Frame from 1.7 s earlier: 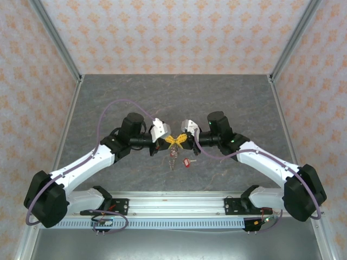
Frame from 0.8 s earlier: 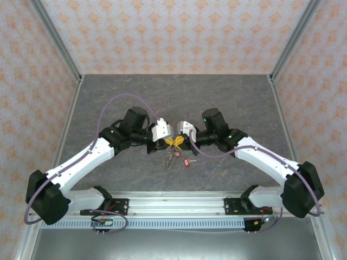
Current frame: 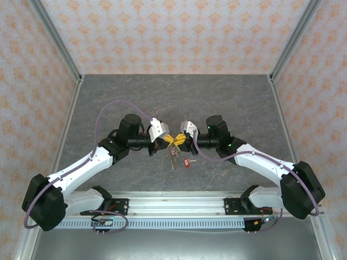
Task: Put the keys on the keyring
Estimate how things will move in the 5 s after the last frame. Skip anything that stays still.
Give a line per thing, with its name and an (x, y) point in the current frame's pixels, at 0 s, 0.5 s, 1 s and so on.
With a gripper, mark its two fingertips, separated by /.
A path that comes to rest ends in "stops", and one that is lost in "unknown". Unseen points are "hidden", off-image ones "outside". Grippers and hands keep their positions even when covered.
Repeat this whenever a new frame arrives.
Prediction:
large metal keyring disc: (172, 156) (173, 155) (174, 155) (175, 155) (175, 155) (173, 155) (165, 156) (155, 156) (160, 152) (169, 149) (175, 147)
second key with red tag: (175, 153) (167, 156) (163, 159) (163, 161) (163, 160) (163, 159) (163, 156) (159, 154) (160, 149) (164, 145) (169, 142)
key with yellow tag: hidden hidden (160, 154) (160, 155) (159, 155) (159, 155) (158, 151) hidden (151, 139) (154, 140) (157, 140)
robot's left gripper: (173, 141)/(173, 141) (173, 141)/(173, 141) (172, 143)/(172, 143) (171, 144)/(171, 144) (171, 146)/(171, 146) (170, 145)/(170, 145) (163, 144)/(163, 144) (151, 144)/(151, 144) (167, 140)/(167, 140) (183, 134)/(183, 134) (185, 126)/(188, 129)
robot's right gripper: (175, 143)/(175, 141) (177, 143)/(177, 143) (177, 142)/(177, 142) (177, 143)/(177, 143) (177, 145)/(177, 145) (177, 145)/(177, 143) (180, 145)/(183, 140) (179, 145)/(182, 140) (188, 136)/(192, 133) (199, 133)/(203, 132) (199, 136)/(206, 137)

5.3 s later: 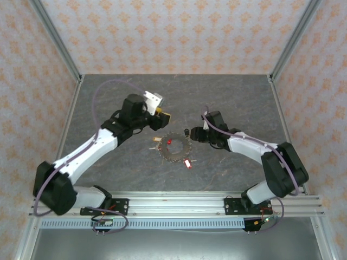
large metal keyring disc: (175, 147) (175, 147) (175, 147) (176, 147) (177, 146) (176, 137) (175, 129) (174, 121) (174, 119) (175, 116) (174, 115)
second key with red tag: (169, 142) (169, 142) (169, 142) (169, 142) (172, 140) (173, 132) (175, 123) (177, 115) (179, 112) (180, 109) (178, 108)
key with yellow tag: (157, 140) hidden hidden hidden hidden hidden hidden (171, 115) (172, 111) (172, 108) (172, 107)
robot's left gripper: (162, 111)/(170, 116) (150, 129)/(163, 128) (159, 145)/(164, 143) (161, 149)/(164, 149) (162, 148)/(164, 147) (157, 140)/(165, 138) (147, 134)/(160, 125) (160, 126)/(164, 121) (164, 121)/(165, 120) (163, 117)/(164, 116) (162, 112)/(162, 112)
robot's right gripper: (192, 134)/(199, 135) (186, 136)/(192, 136) (185, 139)/(190, 140) (183, 140)/(188, 141) (185, 141)/(187, 141) (186, 138)/(186, 138) (187, 122)/(187, 122) (187, 119)/(187, 119) (188, 117)/(188, 117) (188, 114)/(188, 114) (199, 115)/(202, 116)

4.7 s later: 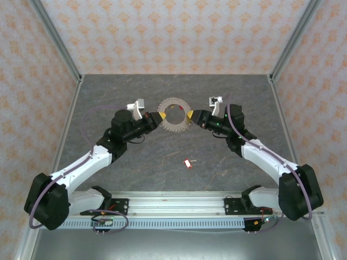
second key with red tag: (181, 108) (175, 108) (169, 109) (166, 109) (169, 108) (168, 110) (168, 110) (167, 110) (167, 111) (168, 112) (170, 112)
key with yellow tag: (172, 107) (173, 107) (174, 107) (175, 108) (175, 110) (175, 111) (176, 111) (177, 109) (177, 109) (178, 110) (180, 112)
robot's left gripper: (163, 115)/(164, 115) (158, 109)/(158, 109) (160, 106)/(160, 107) (159, 111)/(160, 111) (160, 112)/(161, 112) (161, 112)/(161, 112) (160, 112)/(161, 112) (160, 112)/(161, 112) (160, 112)/(161, 113) stops
robot's right gripper: (189, 114)/(190, 115) (204, 122)/(207, 120) (194, 132)/(196, 128) (188, 135)/(190, 132) (185, 135)/(187, 132) (184, 135)/(186, 132) (184, 133)/(186, 130) (187, 130)/(189, 128) stops

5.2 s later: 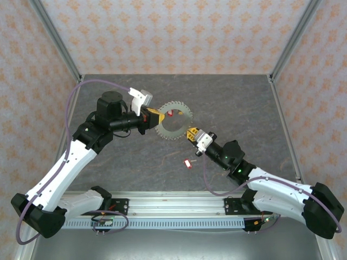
large metal keyring disc: (174, 120) (173, 120) (171, 119) (170, 123) (170, 131) (170, 142) (170, 142) (174, 146) (171, 150) (172, 152) (172, 154)
second key with red tag: (170, 113) (169, 112) (167, 112) (166, 116) (170, 125) (170, 138) (173, 137) (180, 146) (180, 148) stops
key with yellow tag: (181, 113) (180, 113) (177, 112) (174, 117) (177, 123) hidden hidden hidden hidden hidden hidden
black-headed key: (188, 132) (189, 129) (188, 128) (186, 131) (184, 132) hidden hidden (176, 132) (175, 138) (175, 141) (174, 142)
robot's left gripper: (162, 115)/(163, 115) (162, 115)/(162, 115) (159, 114)/(160, 115) (156, 118)/(160, 118) (155, 133)/(161, 131) (149, 141)/(159, 137) (135, 124)/(146, 122) (147, 124)/(154, 128) (158, 127)/(162, 133) (164, 138)/(166, 145) (169, 138)/(171, 145)
robot's right gripper: (188, 131)/(189, 129) (188, 129)/(188, 129) (189, 129)/(189, 129) (188, 130)/(188, 130) (185, 130)/(185, 130) (182, 130)/(182, 130) (174, 136)/(174, 136) (175, 133)/(175, 133) (175, 140)/(175, 140) stops

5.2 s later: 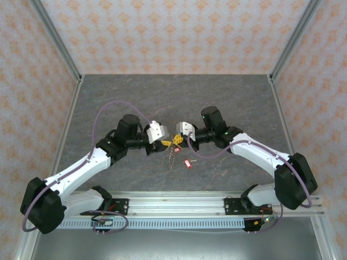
key with red tag: (189, 163) (189, 163) (189, 163) (189, 163) (189, 163) (189, 163) (189, 163) (189, 163) (192, 162) (196, 160) (196, 159)
second key with red tag: (177, 149) (177, 150) (177, 149) (177, 150) (177, 150) (174, 151) (168, 153) stops
black-headed key: (174, 142) (174, 142) (174, 142) (175, 142) (175, 143) (173, 142) (168, 141) stops
robot's left gripper: (169, 136)/(171, 143) (171, 138)/(172, 143) (172, 140)/(173, 143) (172, 142)/(172, 142) (173, 142)/(173, 142) (168, 142)/(168, 142) (164, 140)/(164, 140) stops
robot's right gripper: (174, 142)/(174, 142) (174, 142)/(174, 142) (173, 142)/(173, 142) (174, 142)/(174, 142) (180, 145)/(180, 140) (196, 129)/(198, 129) (184, 155)/(186, 155) (184, 160)/(186, 160) (191, 158)/(192, 158) (195, 154)/(198, 154) (191, 152)/(195, 153)

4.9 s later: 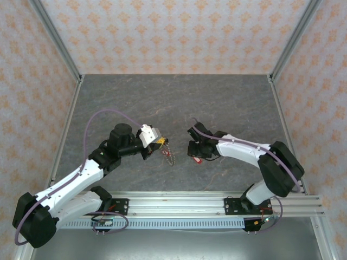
large metal keyring disc: (168, 153) (168, 153) (168, 153) (168, 153) (168, 153) (168, 153) (168, 154) (168, 154) (168, 154) (170, 157) (174, 160)
key with red tag: (196, 159) (196, 159) (194, 160) (194, 161) (194, 161) (194, 161) hidden hidden (188, 151) (193, 155) (188, 150)
second key with red tag: (167, 153) (167, 153) (168, 154) (168, 154) (168, 154) (168, 154) (168, 155) (168, 155) (168, 155) (172, 156) (178, 157)
black-headed key: (167, 140) (167, 141) (167, 141) (167, 141) (167, 141) (167, 141) (167, 141) (167, 141) (167, 142) (171, 146) (175, 148)
robot's left gripper: (164, 140)/(164, 140) (164, 140)/(164, 140) (164, 140)/(164, 140) (164, 140)/(164, 140) (164, 141)/(164, 141) (164, 141)/(164, 141) (164, 141)/(164, 141) (164, 141)/(164, 141) (164, 141)/(164, 141) (169, 145)/(169, 145) (172, 147)/(172, 147)
robot's right gripper: (191, 152)/(196, 153) (192, 155)/(195, 156) (189, 158)/(190, 158) (189, 159)/(192, 158) (190, 160)/(192, 160) (190, 160)/(192, 160) (190, 160)/(192, 160) (190, 158)/(190, 158) (192, 146)/(192, 146) (191, 147)/(191, 147) (189, 146)/(189, 146)

